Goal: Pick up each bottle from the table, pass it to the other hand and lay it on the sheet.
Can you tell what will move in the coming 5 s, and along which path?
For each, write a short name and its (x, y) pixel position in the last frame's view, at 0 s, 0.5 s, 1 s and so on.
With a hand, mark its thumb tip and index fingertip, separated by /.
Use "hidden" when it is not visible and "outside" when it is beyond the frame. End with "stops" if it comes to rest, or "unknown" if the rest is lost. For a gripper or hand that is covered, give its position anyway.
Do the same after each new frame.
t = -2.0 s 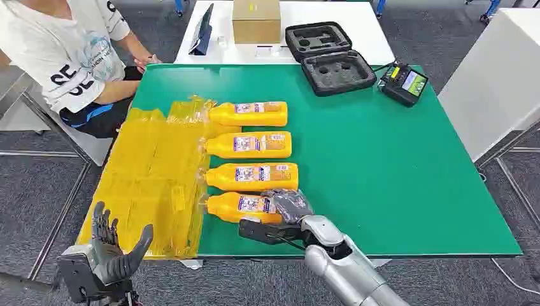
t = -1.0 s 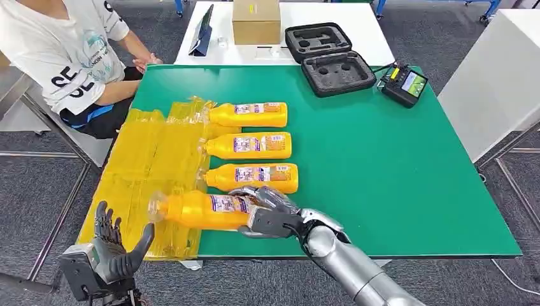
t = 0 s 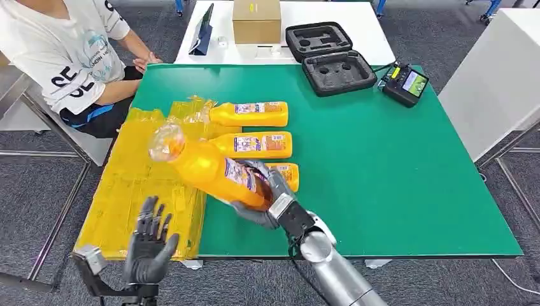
orange detergent bottle: (216, 172) (206, 194) (186, 211) (174, 220) (172, 221) (172, 221) (158, 216) (176, 193) (159, 191) (149, 187) (142, 184)
left robot hand: (176, 236)/(154, 197) (196, 238)/(174, 203) (204, 231)/(180, 189) (198, 227)/(182, 183) (196, 227)/(185, 199) (196, 225)/(184, 198) (185, 215)/(176, 204) (192, 208)/(162, 175) (167, 205)/(173, 171) (157, 201)/(166, 169) (149, 197)/(162, 167)
right robot hand: (233, 204)/(239, 161) (221, 225)/(228, 184) (205, 244)/(211, 202) (194, 253)/(201, 210) (190, 254)/(197, 212) (195, 264)/(202, 199) (231, 231)/(231, 158) (222, 251)/(227, 157) (185, 264)/(208, 167) (183, 262)/(206, 167) (182, 260)/(205, 167)

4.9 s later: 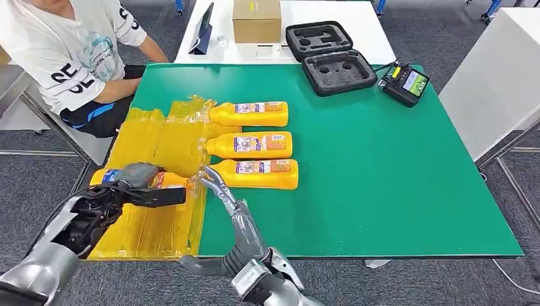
orange detergent bottle: (142, 184) (145, 184) (146, 187) (148, 191) (150, 195) (124, 165) (138, 118) (156, 98) stops
left robot hand: (149, 197)/(160, 168) (151, 197)/(167, 163) (146, 185)/(145, 151) (138, 170)/(117, 136) (130, 154)/(89, 121) (122, 156)/(67, 124) (119, 157)/(61, 125) (121, 155)/(65, 125) (123, 156)/(69, 126) stops
right robot hand: (181, 260)/(205, 167) (182, 256)/(206, 165) (200, 245)/(217, 166) (223, 233)/(230, 166) (245, 221)/(243, 167) (268, 210)/(267, 163) (276, 201)/(283, 159) (272, 194)/(276, 151) (267, 191)/(264, 156) (267, 193)/(263, 161) (270, 194)/(273, 166)
human hand on the left: outside outside outside outside (115, 121)/(111, 142) (92, 129)/(83, 153) (109, 108)/(103, 130) (119, 77)/(115, 94) (112, 68)/(119, 81) (186, 146)/(185, 159) (139, 89)/(134, 101)

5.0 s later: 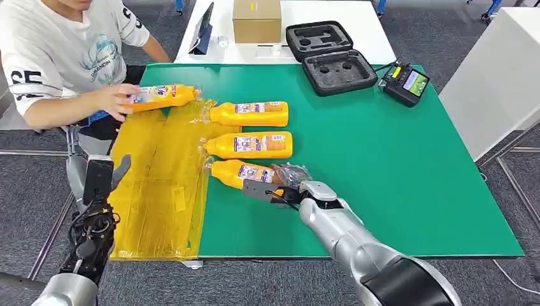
orange detergent bottle: (251, 177) (244, 157) (237, 137) (227, 137) (214, 162) (204, 175) (198, 180) (186, 190) (181, 194) (167, 184) (149, 169)
orange detergent bottle: (248, 145) (248, 145) (248, 145) (249, 149) (253, 169) (255, 188) stops
orange detergent bottle: (248, 114) (248, 114) (248, 114) (248, 114) (248, 114) (250, 115) (255, 135) (254, 149) stops
left robot hand: (127, 156)/(73, 126) (132, 162)/(85, 136) (136, 169)/(97, 146) (152, 181)/(123, 152) (178, 194)/(158, 154) (191, 195)/(168, 157) (196, 196)/(172, 161) (199, 202)/(194, 164) (200, 205)/(197, 172) (191, 191)/(180, 166) (171, 178)/(161, 150)
right robot hand: (270, 194)/(273, 166) (260, 185)/(269, 152) (250, 176)/(265, 139) (239, 180)/(258, 141) (230, 204)/(246, 163) (221, 217)/(236, 176) (214, 222)/(228, 181) (211, 232)/(213, 184) (208, 237)/(199, 181) (192, 242)/(191, 176) (186, 241)/(196, 165)
human hand on the left: (139, 89)/(134, 101) (116, 57)/(120, 62) (92, 26)/(106, 23) (129, 66)/(141, 67) (203, 166)/(205, 180) (212, 154)/(213, 170) (216, 116)/(215, 132) (141, 72)/(148, 83) (122, 67)/(131, 68) (131, 76)/(138, 71) (133, 76)/(138, 71)

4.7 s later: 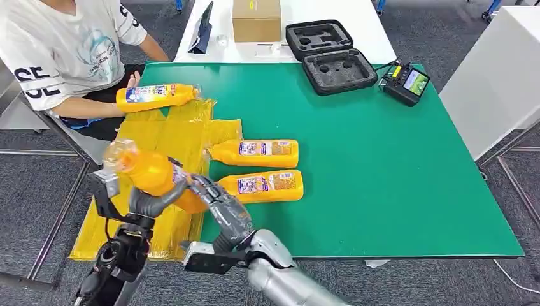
orange detergent bottle: (157, 177) (144, 164) (131, 150) (133, 164) (136, 173) (135, 175) (135, 175) (142, 176) (143, 180) (145, 182) (138, 167)
left robot hand: (185, 182)/(172, 159) (162, 175)/(154, 144) (139, 169)/(135, 129) (138, 179)/(145, 146) (139, 187)/(149, 157) (139, 188)/(149, 158) (139, 188)/(152, 158) (160, 192)/(154, 152) (159, 181)/(161, 152) (152, 175)/(162, 146) (104, 162)/(69, 139)
right robot hand: (182, 245)/(189, 175) (188, 239)/(201, 158) (194, 232)/(213, 141) (181, 230)/(211, 140) (177, 229)/(209, 140) (175, 231)/(205, 142) (175, 229)/(204, 141) (173, 231)/(200, 142) (173, 231)/(201, 143) (176, 232)/(201, 145) (227, 215)/(236, 153)
human hand on the left: (132, 76)/(138, 72) (133, 76)/(138, 71) (134, 75)/(138, 70) (124, 69)/(136, 72) (111, 61)/(125, 63) (90, 74)/(100, 82) (98, 136)/(89, 152) (112, 164)/(100, 179) (116, 166)/(101, 181) (114, 167)/(101, 183) (110, 151)/(98, 173)
human hand on the right: outside outside outside outside outside outside (127, 62)/(137, 71) (115, 85)/(123, 89) (125, 99)/(138, 99) stops

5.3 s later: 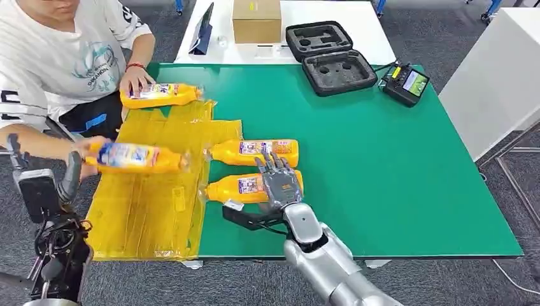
orange detergent bottle: (159, 96) (161, 92) (163, 89) stops
orange detergent bottle: (133, 158) (141, 141) (150, 124) (158, 107) stops
orange detergent bottle: (255, 187) (253, 187) (250, 188) (248, 188) (243, 190) (224, 199) (221, 169) (219, 155) (198, 178) (197, 175) (192, 168)
orange detergent bottle: (253, 153) (253, 153) (253, 153) (253, 153) (253, 153) (253, 153) (253, 153) (253, 153) (254, 189) (255, 196) (255, 195)
left robot hand: (76, 154)/(14, 135) (80, 152)/(12, 132) (83, 150)/(11, 129) (87, 149)/(10, 126) (89, 147)/(18, 125) (95, 150)/(28, 128) (103, 164)/(55, 148) (110, 173)/(75, 160) (147, 182)/(121, 145) (174, 182)/(147, 147) (179, 183)/(151, 147)
right robot hand: (257, 205)/(256, 158) (260, 205)/(262, 161) (264, 204)/(268, 164) (267, 204)/(273, 167) (264, 205)/(267, 172) (256, 218)/(251, 182) (241, 200)/(250, 162) (232, 190)/(250, 153) (216, 213)/(228, 174) (214, 212)/(228, 174) (210, 208)/(227, 169)
human hand on the left: (108, 141)/(95, 167) (114, 125)/(105, 148) (119, 109)/(114, 129) (125, 93)/(123, 111) (125, 93)/(122, 111) (110, 74)/(116, 89) (102, 51)/(110, 65) (174, 117)/(174, 136) (196, 174)/(194, 191) (185, 130)/(182, 144) (153, 93)/(151, 106)
human hand on the right: (124, 94)/(137, 94) outside outside outside outside outside (167, 59)/(176, 64) (166, 60)/(175, 66) (165, 61)/(174, 66) (165, 61)/(174, 66) (157, 53)/(166, 56)

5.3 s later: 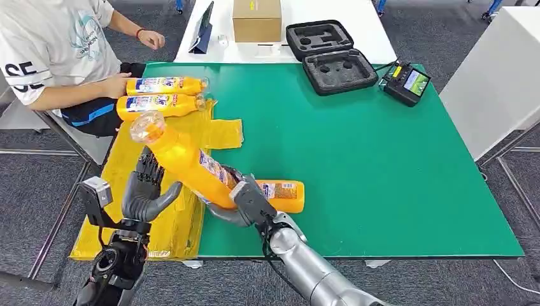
orange detergent bottle: (187, 165) (179, 175) (171, 180) (168, 182) (150, 179) (122, 172) (122, 172) (128, 172) (131, 173) (123, 176) (116, 178)
left robot hand: (179, 183)/(151, 146) (194, 194)/(176, 143) (192, 191)/(175, 144) (191, 190)/(177, 153) (174, 183)/(156, 153) (146, 172)/(118, 146) (145, 172)/(117, 146) (143, 181)/(143, 151) (140, 188)/(156, 156) (132, 192)/(148, 158) (125, 194)/(139, 158)
right robot hand: (208, 205)/(225, 167) (203, 215)/(216, 176) (202, 216)/(208, 177) (199, 219)/(201, 174) (207, 213)/(203, 162) (223, 201)/(210, 144) (224, 201)/(211, 141) (206, 209)/(217, 136) (194, 215)/(217, 135) (191, 218)/(210, 140) (190, 220)/(207, 141)
human hand on the left: (131, 74)/(130, 88) (127, 85)/(125, 99) (126, 91)/(122, 107) (126, 96)/(122, 112) (126, 97)/(122, 113) (127, 96)/(122, 112) (127, 96)/(122, 112) (127, 95)/(122, 112) (127, 94)/(122, 112) (125, 94)/(121, 111) (123, 94)/(118, 109)
human hand on the right: (152, 47)/(159, 48) (162, 62)/(171, 63) outside outside outside outside outside outside outside outside outside

